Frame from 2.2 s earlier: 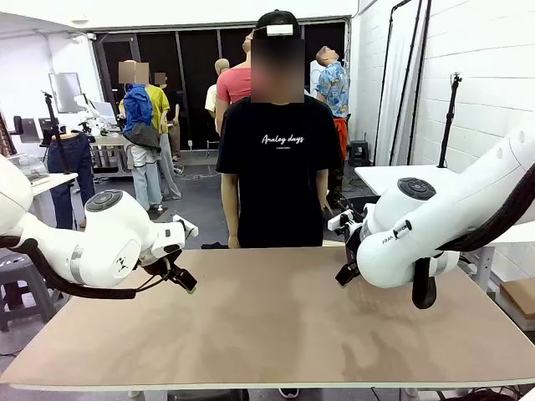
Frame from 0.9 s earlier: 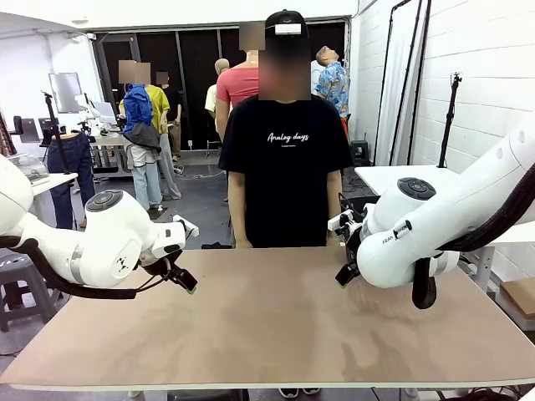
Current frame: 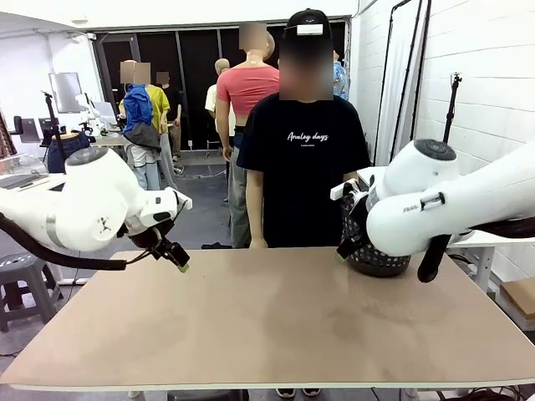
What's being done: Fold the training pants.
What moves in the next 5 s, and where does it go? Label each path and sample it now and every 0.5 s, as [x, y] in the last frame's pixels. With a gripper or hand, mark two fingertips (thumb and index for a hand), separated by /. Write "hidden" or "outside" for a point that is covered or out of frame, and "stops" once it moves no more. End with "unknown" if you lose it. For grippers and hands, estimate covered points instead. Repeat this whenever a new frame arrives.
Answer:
gray training pants: [382, 237] [382, 237] [382, 237] [382, 237] [382, 237] [382, 237] [382, 237] [383, 218] [356, 179] [284, 118] [269, 164]
hand on the left: [267, 253]/[262, 266] [270, 253]/[265, 266] [271, 253]/[266, 266] [303, 213]/[304, 222] [353, 180]/[356, 190] [390, 220]/[387, 231] [392, 229]/[386, 240] [388, 212]/[385, 224] [358, 178]/[354, 185] [286, 129]/[277, 119] [268, 159]/[258, 155]
hand on the right: [355, 204]/[361, 211] [353, 204]/[360, 212] [353, 205]/[359, 212] [352, 203]/[358, 211] outside outside outside outside outside [349, 204]/[357, 210] [296, 154]/[291, 164]
robot's left gripper: [185, 270]/[161, 258] [183, 244]/[158, 232] [182, 234]/[157, 221] stops
robot's right gripper: [364, 244]/[341, 259] [374, 217]/[351, 234] [376, 206]/[353, 223] stops

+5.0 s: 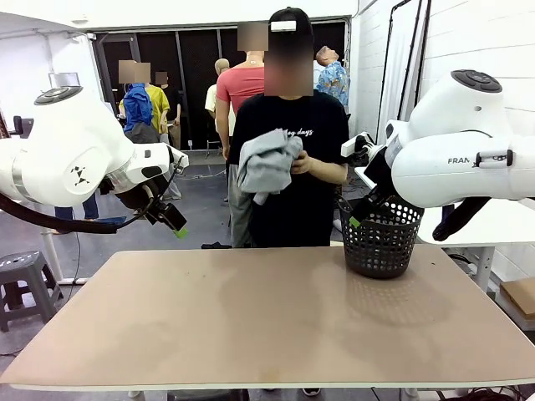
gray training pants: [269, 164] [265, 179] [265, 185] [270, 189] [279, 199] [281, 207] [272, 207] [272, 214] [276, 225] [275, 228] [270, 214]
hand on the left: [268, 159]/[258, 155] [260, 173]/[252, 174] [257, 180]/[250, 185] [254, 192]/[250, 202] [262, 173]/[260, 183] [268, 146]/[266, 153] [258, 147]/[255, 155] [242, 161]/[240, 170] [237, 182]/[237, 189] [232, 187]/[234, 195] [216, 161]/[219, 173]
hand on the right: [296, 154]/[291, 164] [289, 160]/[285, 170] [291, 163]/[289, 172] [295, 142]/[292, 150] [284, 131]/[280, 140] [276, 162]/[276, 172] [289, 213]/[290, 221] [307, 205]/[307, 211] [320, 192]/[316, 200] [321, 189]/[316, 200] [316, 161]/[311, 172]

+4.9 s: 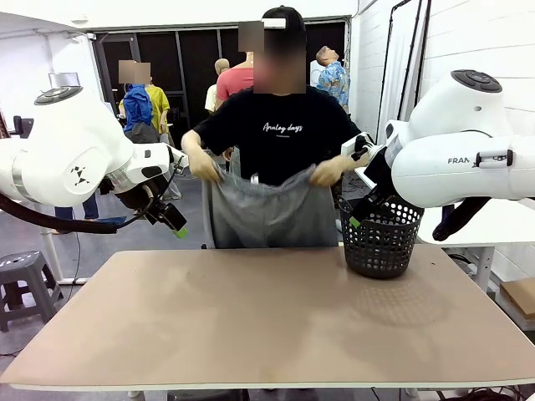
gray training pants: [269, 218] [268, 192] [262, 175] [258, 168] [267, 174] [277, 179] [287, 181] [285, 181] [276, 181] stops
hand on the left: [217, 169]/[220, 180] [201, 123]/[206, 138] [191, 88]/[194, 104] [187, 63]/[188, 78] [223, 74]/[227, 79] [250, 86]/[252, 89] [273, 96]/[269, 101] [262, 117]/[273, 125] [257, 111]/[266, 124] [261, 104]/[267, 115] [267, 98]/[269, 109]
hand on the right: [314, 170]/[310, 180] [316, 123]/[308, 136] [316, 89]/[306, 106] [318, 64]/[307, 84] [300, 79]/[293, 94] [290, 90]/[286, 103] [283, 96]/[280, 110] [287, 97]/[280, 107] [282, 99]/[273, 112] [284, 97]/[278, 110] [293, 126]/[287, 139]

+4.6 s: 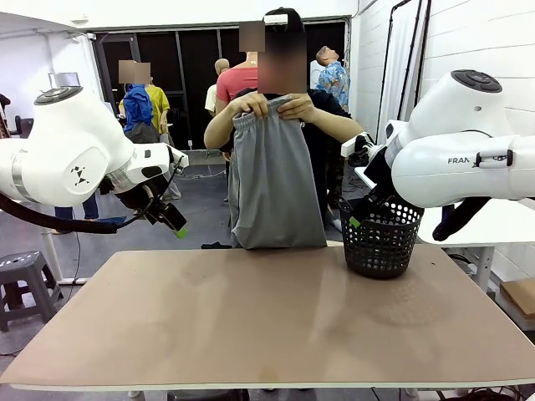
gray training pants: [277, 180] [273, 178] [269, 176] [268, 176] [267, 176] [265, 177] [267, 182] [266, 189] [259, 196] [258, 191] [262, 189]
hand on the left: [262, 103]/[267, 114] [268, 96]/[270, 107] [274, 90]/[273, 101] [274, 90]/[273, 101] [274, 90]/[273, 101] [277, 94]/[276, 106] [272, 106]/[271, 118] [254, 120]/[255, 134] [255, 133]/[257, 148] [260, 126]/[261, 140] [277, 117]/[267, 140]
hand on the right: [285, 97]/[278, 109] [295, 134]/[289, 146] [305, 170]/[299, 182] [308, 198]/[306, 210] [312, 226]/[313, 238] [302, 190]/[300, 200] [286, 112]/[276, 120] [282, 123]/[273, 131] [271, 132]/[262, 142] [303, 124]/[302, 133] [324, 158]/[327, 166]

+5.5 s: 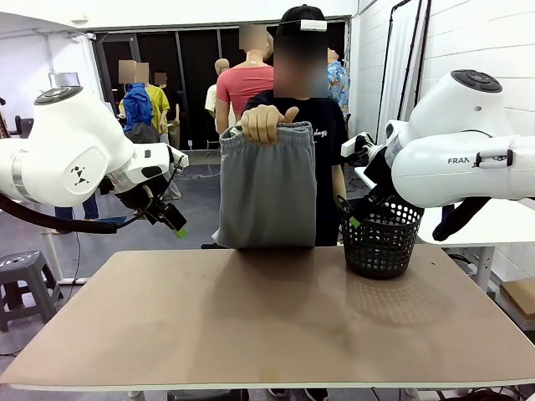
gray training pants: [267, 189] [272, 187] [273, 199] [272, 201] [272, 203] [273, 203] [272, 203] [272, 204] [273, 206] stops
hand on the left: [296, 109]/[273, 142] [306, 106]/[280, 138] [306, 125]/[281, 157] [307, 128]/[281, 159] [305, 131]/[278, 163] [307, 132]/[282, 164] [306, 132]/[281, 165] [307, 134]/[281, 166] [308, 136]/[282, 169] [308, 139]/[282, 172] [310, 141]/[284, 173]
robot's left gripper: [182, 234]/[157, 221] [182, 234]/[157, 221] [182, 234]/[157, 221] [182, 234]/[157, 221] [177, 236]/[160, 215] [163, 248]/[161, 223] [162, 254]/[165, 230] [165, 257]/[171, 232] [178, 255]/[188, 231] [195, 251]/[204, 226] [212, 249]/[221, 224]
robot's right gripper: [377, 205]/[354, 223] [377, 205]/[354, 223] [377, 205]/[354, 223] [377, 205]/[354, 223] [375, 200]/[359, 223] [380, 200]/[376, 228] [381, 203]/[380, 231] [377, 208]/[377, 236] [359, 217]/[361, 244] [345, 215]/[348, 242] [334, 217]/[337, 243]

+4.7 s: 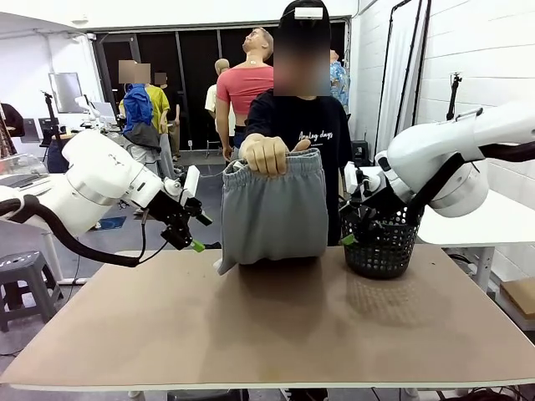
hand on the left: [308, 140]/[283, 173] [312, 142]/[285, 173] [304, 154]/[288, 173] [298, 163]/[295, 177] [295, 165]/[298, 176] [292, 161]/[293, 172] [292, 160]/[293, 170] [288, 159]/[290, 170] [285, 157]/[287, 169] [283, 155]/[284, 167] [281, 155]/[282, 167]
robot's left gripper: [202, 249]/[210, 224] [218, 249]/[226, 223] [228, 243]/[234, 216] [234, 245]/[241, 218] [236, 245]/[243, 219] [240, 231]/[244, 203] [242, 234]/[245, 205] [248, 226]/[249, 199] [253, 222]/[254, 196] [257, 218]/[258, 194] [262, 210]/[263, 197]
robot's right gripper: [341, 215]/[343, 241] [328, 219]/[332, 245] [315, 214]/[321, 241] [316, 210]/[323, 237] [314, 211]/[321, 238] [313, 209]/[321, 236] [309, 202]/[318, 230] [303, 201]/[311, 229] [297, 196]/[305, 222] [293, 190]/[301, 214] [289, 192]/[293, 204]

